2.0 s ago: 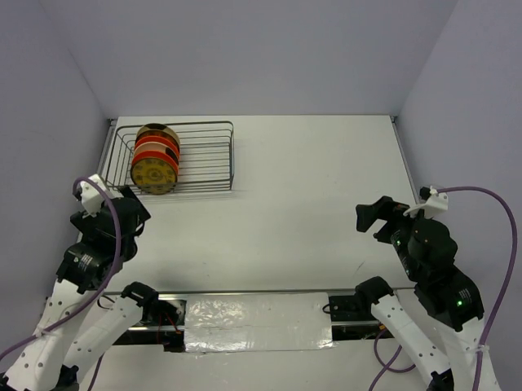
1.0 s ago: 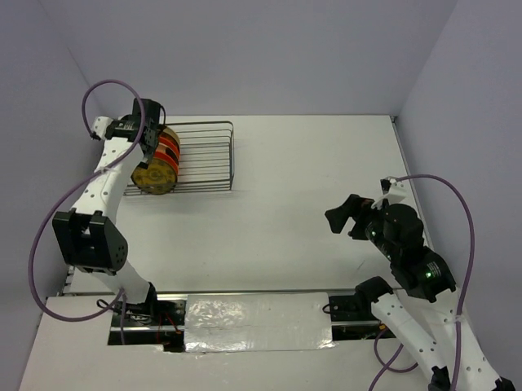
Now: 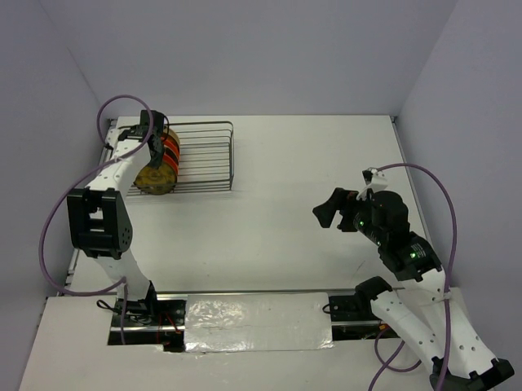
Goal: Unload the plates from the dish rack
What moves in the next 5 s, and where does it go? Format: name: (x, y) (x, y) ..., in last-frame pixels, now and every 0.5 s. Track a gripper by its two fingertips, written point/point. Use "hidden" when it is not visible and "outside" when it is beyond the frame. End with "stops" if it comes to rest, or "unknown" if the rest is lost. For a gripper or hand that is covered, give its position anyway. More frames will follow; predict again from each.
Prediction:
yellow patterned plate: (153, 175) (149, 171) (138, 146) (239, 157) (286, 195) (297, 201) (294, 190) (303, 162) (299, 163) stops
robot's left gripper: (153, 164)/(155, 159) (150, 163)/(150, 162) (131, 136)/(132, 135) (246, 176)/(247, 177) (289, 217)/(289, 218) (298, 224)/(298, 225) (284, 202)/(296, 227) (184, 149)/(216, 149) (134, 158)/(158, 141) (135, 171)/(148, 148) (143, 165)/(148, 151)
robot's right gripper: (315, 208)/(340, 210) (314, 209)/(338, 210) (311, 204)/(336, 206) (335, 142)/(359, 152) (306, 187)/(329, 192) (315, 191)/(317, 191) (313, 185)/(313, 185) (321, 167)/(321, 167) (312, 155)/(321, 163) (310, 174)/(324, 184) (293, 199)/(307, 203)

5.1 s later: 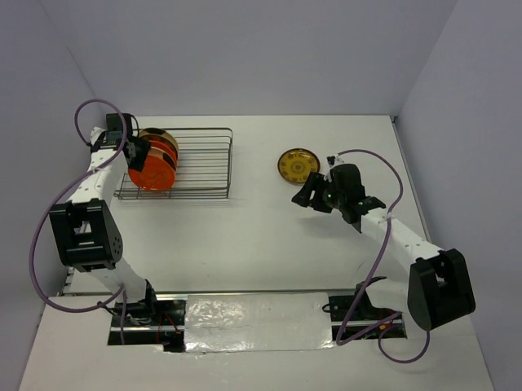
orange plate: (152, 172) (151, 171) (149, 164) (144, 142) (245, 183) (300, 190) (333, 179) (359, 184) (356, 178) stops
robot's left gripper: (143, 163)/(148, 150) (147, 160)/(149, 155) (144, 155)/(144, 153) (142, 123)/(144, 121) (271, 196)/(272, 197) (294, 215)/(295, 216) (257, 188)/(277, 209) (164, 174)/(195, 170) (152, 173)/(175, 157) (142, 166)/(156, 144) (151, 157)/(157, 143)
robot's right gripper: (293, 199)/(307, 203) (293, 199)/(307, 202) (294, 199)/(308, 203) (288, 174)/(309, 180) (317, 137)/(340, 143) (301, 193)/(315, 193) (336, 177)/(338, 178) (364, 189)/(365, 191) (351, 182)/(364, 197) (332, 188)/(354, 202) (316, 200)/(339, 209)

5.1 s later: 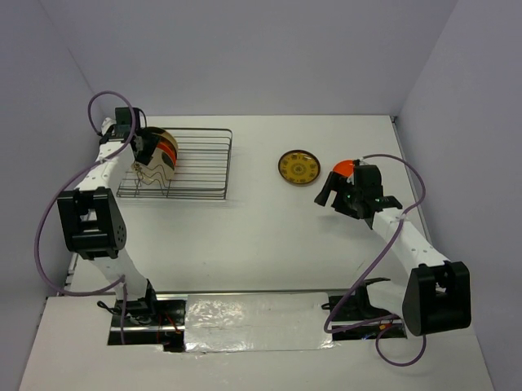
cream plate with dark patch: (152, 165) (151, 163) (142, 148) (177, 144) (287, 190) (304, 204) (308, 204) (302, 222) stops
robot's left gripper: (151, 157)/(157, 144) (154, 152)/(155, 149) (143, 143)/(144, 142) (176, 102)/(178, 101) (286, 227)/(286, 229) (297, 229)/(298, 232) (213, 161)/(243, 174) (138, 146)/(162, 130) (135, 158)/(151, 135) (145, 158)/(156, 139) (149, 147)/(152, 142)
robot's right gripper: (316, 200)/(339, 209) (315, 200)/(337, 208) (314, 195)/(336, 203) (316, 164)/(338, 172) (328, 166)/(349, 173) (312, 207)/(312, 207) (320, 210)/(321, 211) (304, 219)/(318, 227) (324, 202)/(347, 211) (317, 215)/(340, 222) (311, 215)/(334, 221)

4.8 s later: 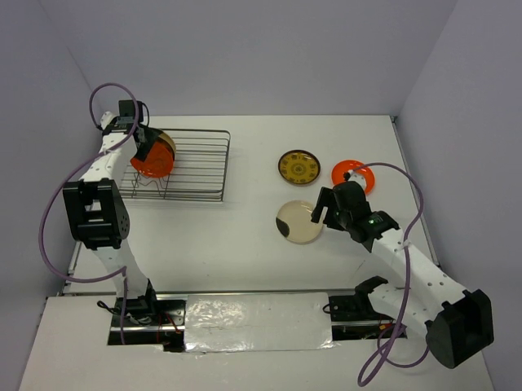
orange plate: (151, 159) (149, 159) (136, 141) (235, 169) (264, 195) (282, 212) (287, 216) (285, 217) (314, 200) (349, 180) (355, 178)
robot's left gripper: (146, 155)/(153, 141) (151, 147)/(151, 146) (135, 125)/(136, 124) (243, 180)/(244, 180) (272, 238)/(273, 239) (281, 237)/(281, 238) (285, 242)/(286, 243) (286, 237)/(288, 245) (246, 198)/(272, 217) (206, 201)/(236, 208) (200, 207)/(229, 211)
robot's right gripper: (313, 214)/(337, 220) (311, 214)/(335, 220) (314, 209)/(338, 215) (318, 162)/(343, 167) (299, 205)/(324, 206) (308, 195)/(332, 199) (296, 204)/(314, 204) (303, 207)/(303, 207) (354, 185)/(354, 185) (371, 183)/(371, 183) (373, 173)/(381, 189)

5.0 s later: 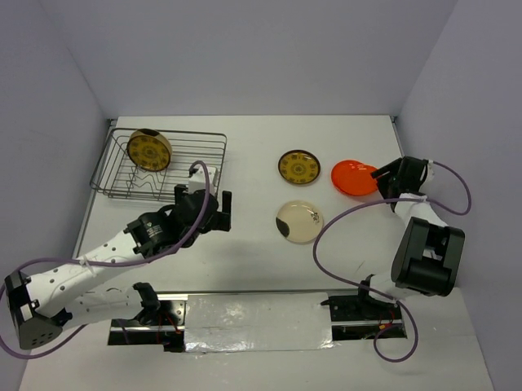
yellow patterned plate: (148, 152) (148, 152) (148, 152) (148, 152) (148, 152) (145, 148) (153, 138) (262, 205) (285, 216) (307, 184) (305, 160)
robot's left gripper: (200, 207)/(229, 211) (173, 181)/(200, 170) (134, 148)/(144, 126) (139, 143)/(145, 128) (143, 145)/(147, 135) (145, 138)/(145, 138) (155, 109)/(155, 109) (266, 231)/(266, 231) (282, 242)/(282, 242) (261, 207)/(280, 229) (212, 199)/(242, 208)
robot's right gripper: (373, 173)/(381, 188) (349, 173)/(366, 190) (303, 201)/(323, 206) (303, 207)/(323, 211) (301, 208)/(321, 212) (302, 207)/(322, 211) (303, 192)/(326, 196) (311, 151)/(338, 153) (298, 214)/(310, 214) (321, 188)/(322, 188) (318, 162)/(319, 162)

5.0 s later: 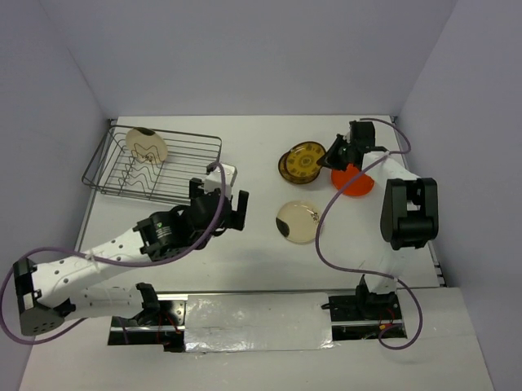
yellow patterned plate: (306, 160) (298, 164) stops
cream plate with dark patch: (147, 146) (147, 146) (147, 146) (147, 146) (147, 146) (149, 141) (151, 136) (228, 133) (276, 184) (289, 220) (298, 213)
robot's left gripper: (213, 198)/(243, 206) (209, 202)/(239, 205) (167, 160)/(187, 142) (143, 133)/(152, 112) (149, 136)/(152, 128) (151, 129)/(151, 128) (150, 128)/(150, 128) (173, 84)/(174, 84) (270, 236)/(270, 236) (286, 239)/(286, 241) (261, 205)/(279, 228)
robot's right gripper: (319, 162)/(320, 163) (299, 166)/(319, 173) (314, 183)/(337, 188) (296, 214)/(316, 217) (291, 213)/(310, 216) (289, 215)/(309, 217) (288, 217)/(308, 219) (298, 199)/(321, 201) (320, 174)/(347, 178) (307, 222)/(314, 222) (325, 208)/(325, 208)

